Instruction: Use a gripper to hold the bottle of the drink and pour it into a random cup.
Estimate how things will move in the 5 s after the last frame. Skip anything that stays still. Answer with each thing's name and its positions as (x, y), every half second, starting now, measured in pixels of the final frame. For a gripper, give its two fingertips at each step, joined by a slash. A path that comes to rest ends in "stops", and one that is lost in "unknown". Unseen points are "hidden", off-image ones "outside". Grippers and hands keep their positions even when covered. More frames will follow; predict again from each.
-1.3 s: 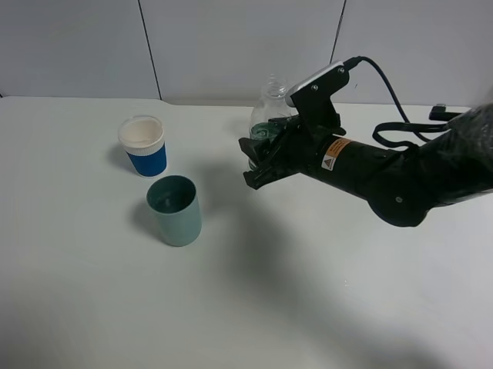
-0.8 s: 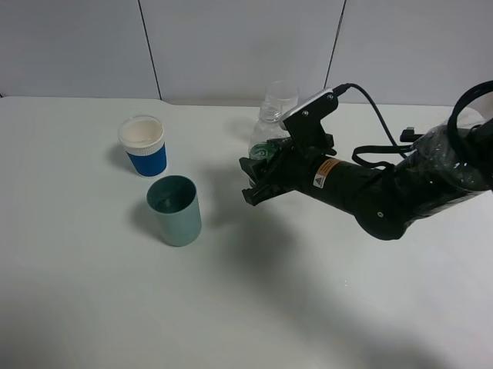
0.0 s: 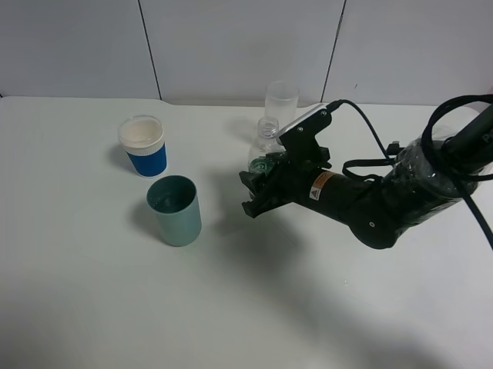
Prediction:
black robot gripper: (243, 177)/(246, 208) (241, 181)/(246, 213) (239, 184)/(246, 214) (235, 189)/(246, 216) (234, 182)/(250, 208) (242, 151)/(261, 177) (267, 101)/(290, 133) (342, 76)/(363, 104) (443, 51)/(465, 81) outside outside

